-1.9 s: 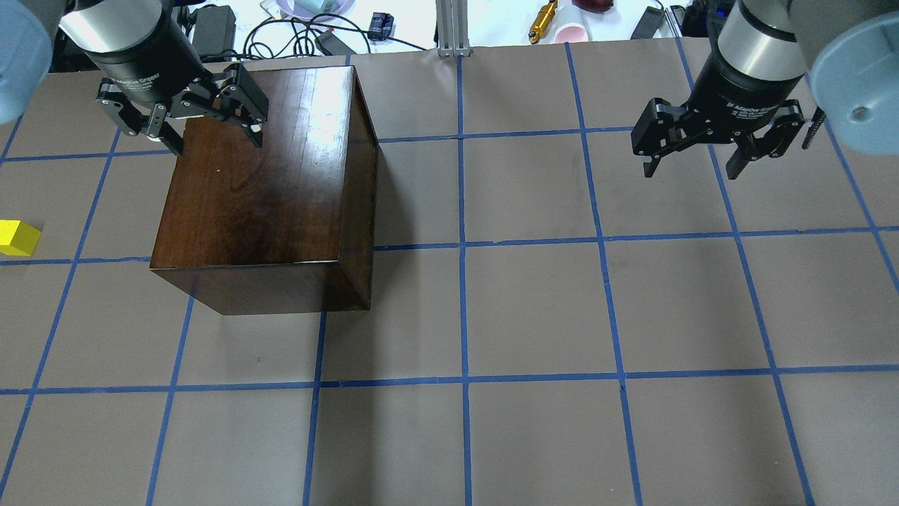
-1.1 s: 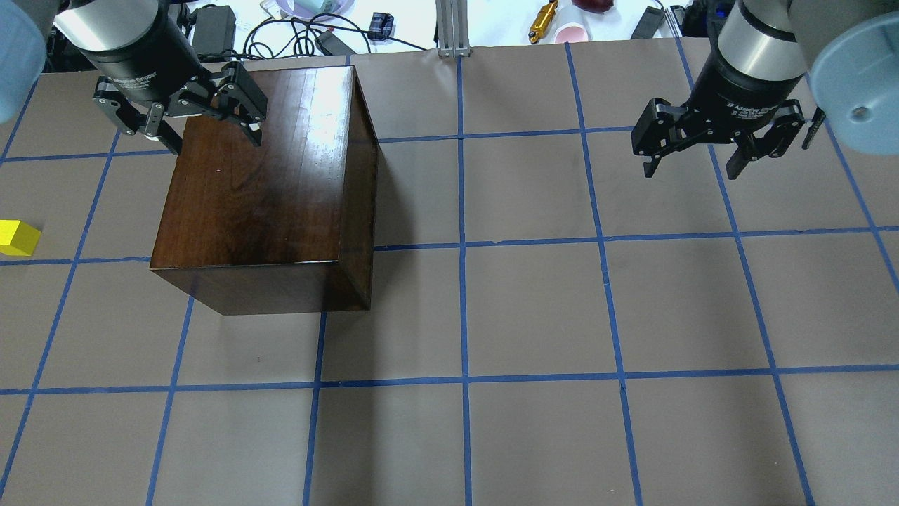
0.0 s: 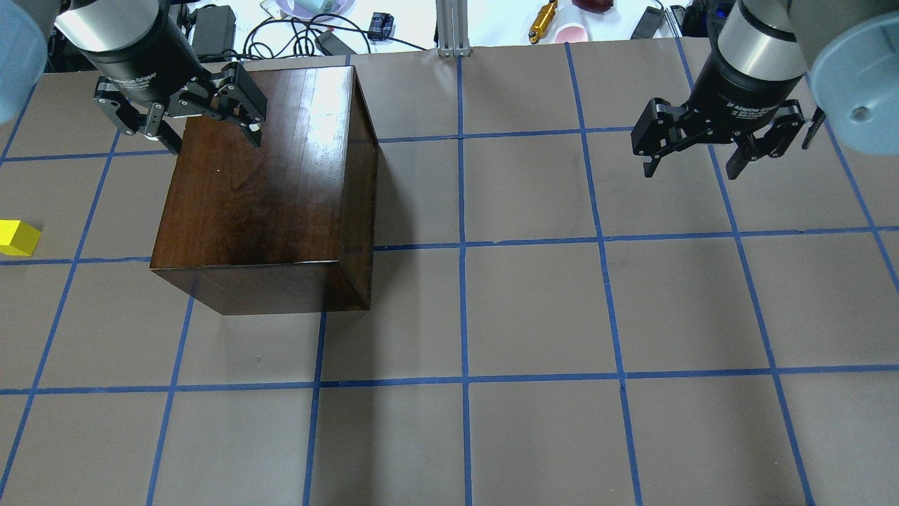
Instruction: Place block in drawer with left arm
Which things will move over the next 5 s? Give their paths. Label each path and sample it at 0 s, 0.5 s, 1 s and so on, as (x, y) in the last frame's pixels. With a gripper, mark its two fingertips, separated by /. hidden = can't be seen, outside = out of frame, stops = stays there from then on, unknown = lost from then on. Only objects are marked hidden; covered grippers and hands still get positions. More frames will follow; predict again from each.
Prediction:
robot's left gripper: (186, 149)/(258, 142) (185, 149)/(258, 142) (185, 149)/(258, 142) (184, 149)/(257, 142) (158, 148)/(228, 141) (114, 150)/(178, 143) (74, 166)/(127, 159) (75, 170)/(118, 162) (107, 181)/(141, 168) (132, 195)/(163, 180) (145, 200)/(175, 183)

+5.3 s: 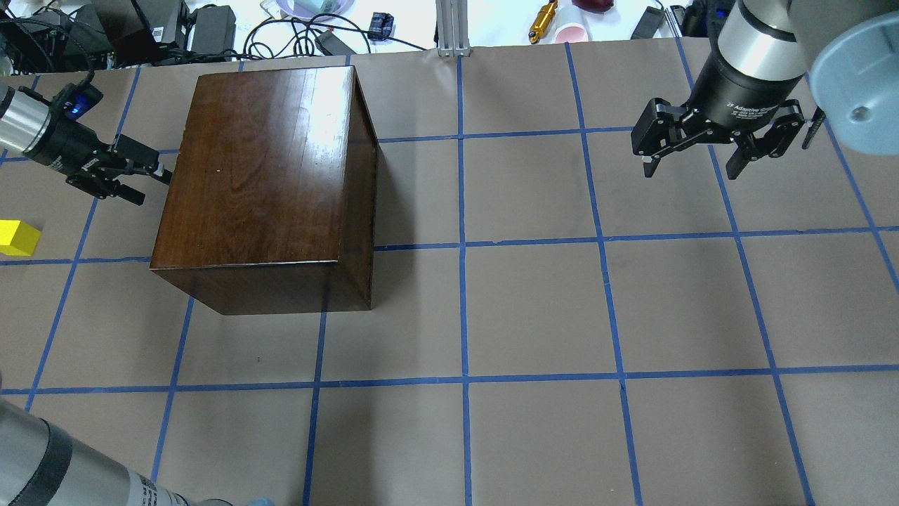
wooden drawer: hidden hidden hidden hidden (236, 184) (233, 185) (227, 185) (219, 186) (212, 187) (205, 188) (198, 189)
robot's left gripper: (149, 200)/(179, 183) (154, 202)/(184, 185) (159, 206)/(187, 189) (161, 208)/(189, 192) (161, 206)/(186, 192) (154, 204)/(179, 191) (147, 205)/(173, 193) (142, 206)/(167, 196) (134, 206)/(160, 197) (126, 204)/(152, 196) (124, 204)/(150, 197)

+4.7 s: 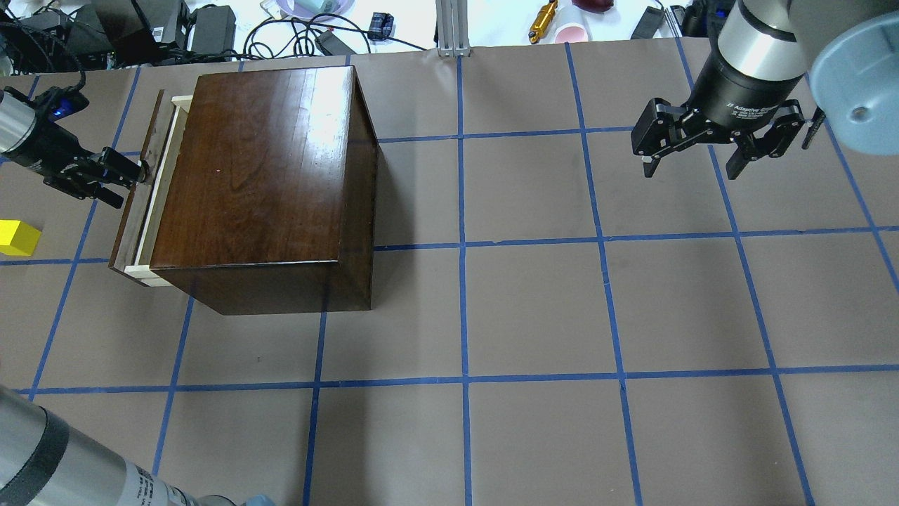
wooden drawer: (202, 188) (195, 189) (188, 190) (180, 191) stops
robot's left gripper: (125, 204)/(151, 196) (123, 204)/(149, 197) (108, 205)/(134, 199) (97, 208)/(124, 202) (90, 210)/(117, 203) (78, 207)/(114, 198) (45, 198)/(87, 191) (5, 203)/(50, 198) outside/(29, 210) outside/(20, 215) outside/(24, 222)

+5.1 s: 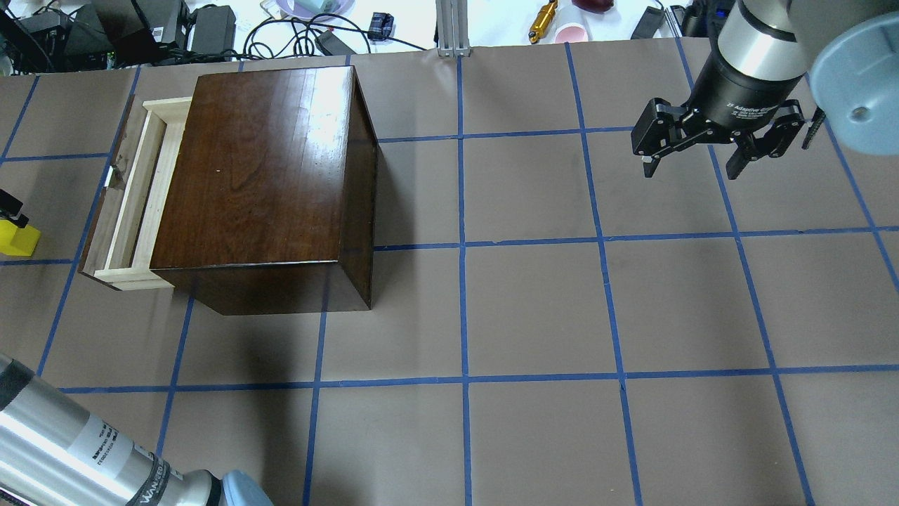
yellow block: (18, 238) (18, 238) (15, 237) (10, 235) (1, 220) (2, 201) (21, 176) (72, 150) (126, 157) (143, 171) (148, 181)
robot's left gripper: outside/(24, 224) outside/(30, 235) outside/(30, 238) outside/(20, 235) outside outside (2, 174)/(32, 174) (60, 149)/(92, 146) (116, 162)/(148, 155) (138, 180)/(168, 172) (146, 188)/(175, 183)

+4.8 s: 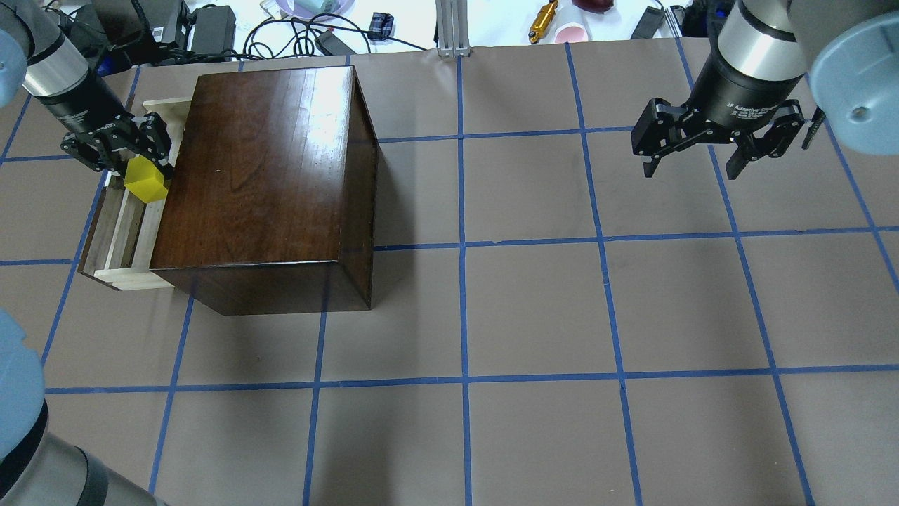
robot's left gripper: (144, 186)/(173, 180) (150, 193)/(179, 188) (142, 190)/(180, 182) (118, 178)/(170, 168) (87, 161)/(145, 149) (43, 151)/(111, 139) (36, 156)/(109, 143) (107, 153)/(181, 138) (182, 161)/(255, 150) (198, 151)/(269, 143) (195, 138)/(267, 130)

